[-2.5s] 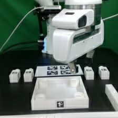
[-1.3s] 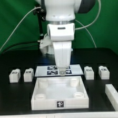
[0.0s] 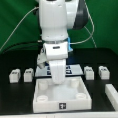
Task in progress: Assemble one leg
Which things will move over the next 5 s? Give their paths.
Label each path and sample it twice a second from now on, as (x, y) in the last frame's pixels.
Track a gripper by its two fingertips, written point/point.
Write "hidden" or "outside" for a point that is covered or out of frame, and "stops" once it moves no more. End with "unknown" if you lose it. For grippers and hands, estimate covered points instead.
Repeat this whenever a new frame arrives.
white square tabletop: (61, 94) (70, 96) (78, 98) (85, 99) stops
robot gripper: (59, 84)/(59, 81) (66, 86)/(66, 83) (74, 88)/(74, 86) (80, 90)/(79, 87) (80, 93)/(79, 84) (81, 95)/(78, 82) (80, 95)/(78, 82) (88, 80)/(93, 70) (95, 69)/(110, 63) (96, 69)/(116, 66) (98, 71)/(117, 70)

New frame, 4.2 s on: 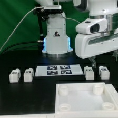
white table leg with tags: (104, 73) (104, 73) (104, 73) (104, 73) (104, 73) (105, 73) (107, 73) (106, 71) (105, 64) (105, 53) (105, 53)
robot gripper: (95, 68)/(114, 64) (97, 70)/(116, 68) (97, 71)/(116, 70) (96, 72)/(115, 71) (98, 72)/(116, 72) (100, 73)/(113, 73) (102, 73)/(110, 73) (101, 71)/(110, 71) (100, 64)/(110, 64) (99, 51)/(112, 49) (98, 50)/(112, 47)

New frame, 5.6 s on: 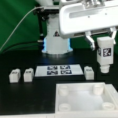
white table leg with tags: (105, 54) (107, 67) (109, 80) (110, 87) (110, 92) (110, 95) stops
robot gripper: (97, 49)/(112, 46) (99, 61)/(114, 58) (100, 74)/(116, 71) (101, 81)/(116, 78) (101, 86)/(117, 83) (99, 89)/(117, 85) (96, 90)/(117, 85) (95, 91)/(117, 85) (99, 85)/(117, 79) (97, 89)/(117, 83) (100, 91)/(117, 86)

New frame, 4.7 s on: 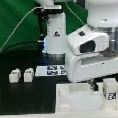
robot gripper: (96, 91)/(117, 84) (102, 91)/(117, 88) (101, 89)/(117, 89) (101, 86)/(114, 92) (106, 84)/(115, 94) (104, 84)/(117, 96) (99, 88)/(117, 93) (99, 90)/(117, 88) (103, 88)/(117, 90) (104, 84)/(113, 93) (101, 85)/(115, 91)

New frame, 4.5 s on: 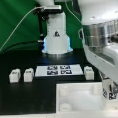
robot gripper: (104, 84)/(113, 93) (101, 85)/(115, 91) (98, 87)/(117, 89) (99, 88)/(117, 89) (102, 88)/(116, 91) (102, 86)/(114, 94) (102, 87)/(115, 93) (99, 90)/(117, 89) (102, 91)/(117, 89) (105, 89)/(117, 93) (105, 87)/(115, 96)

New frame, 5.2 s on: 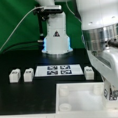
white table leg with tags: (111, 96) (110, 96) (110, 96) (110, 97) (110, 97) (110, 97) (110, 97) (110, 97) (109, 97) (108, 97) (109, 97)
robot gripper: (106, 86)/(114, 96) (99, 90)/(116, 93) (93, 93)/(117, 92) (98, 91)/(114, 94) (102, 88)/(111, 96) (104, 86)/(110, 98) (103, 85)/(112, 100) (97, 88)/(117, 97) (97, 89)/(117, 94) (100, 90)/(115, 93) (103, 88)/(112, 97)

